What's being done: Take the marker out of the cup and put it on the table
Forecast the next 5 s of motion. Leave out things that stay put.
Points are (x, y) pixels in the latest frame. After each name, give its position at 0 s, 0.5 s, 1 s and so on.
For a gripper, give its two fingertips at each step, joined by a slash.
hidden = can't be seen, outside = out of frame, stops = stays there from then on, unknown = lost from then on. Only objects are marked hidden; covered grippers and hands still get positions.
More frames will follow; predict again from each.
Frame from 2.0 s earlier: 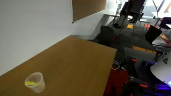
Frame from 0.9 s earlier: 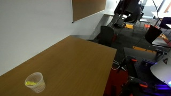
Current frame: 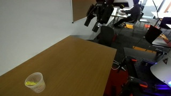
gripper: (86, 26)/(93, 31) (84, 27)/(92, 33) (80, 26)/(87, 33) (71, 29)/(80, 37) (64, 41)/(75, 49) (54, 50)/(65, 59) (49, 52)/(61, 60) (47, 54)/(59, 62) (41, 56)/(52, 64) (41, 60)/(49, 71) (38, 67)/(44, 78)

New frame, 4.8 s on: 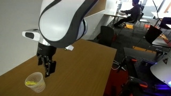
gripper: (40, 65)/(47, 75) (38, 68)/(45, 79) (39, 68)/(45, 79) (40, 70)/(45, 81) (35, 70)/(38, 80) (35, 71)/(38, 79) (34, 73)/(36, 81) (32, 75)/(35, 82) (31, 76)/(33, 83) (31, 77)/(33, 84) (31, 78)/(33, 84)

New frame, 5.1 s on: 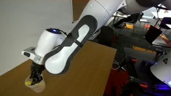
yellow marker: (34, 84) (34, 84) (33, 85) (33, 85) (32, 84) (28, 85) (24, 83) (24, 75) (38, 57) (52, 47) (62, 52)
clear plastic cup: (35, 82) (35, 83) (34, 83) (34, 84) (33, 84) (32, 85) stops
gripper: (32, 78)/(33, 84) (32, 81)/(32, 83) (31, 82)/(31, 84) (31, 81)/(32, 85) (30, 82)/(31, 84) (26, 85)/(27, 87) (21, 81)/(22, 85) (19, 73)/(20, 76) (31, 47)/(32, 50) (49, 45)/(49, 47) (60, 50)/(60, 52)

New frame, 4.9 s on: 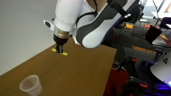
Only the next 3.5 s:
yellow marker: (60, 52) (68, 54) (73, 57) (74, 63) (74, 67) (73, 71) (73, 71) (73, 70)
gripper: (57, 50)/(57, 52) (67, 51)/(67, 53) (71, 55)/(71, 57) (72, 62)/(71, 64) (72, 64)/(71, 66) (70, 61)/(69, 68) (66, 56)/(65, 66) (67, 51)/(65, 63)

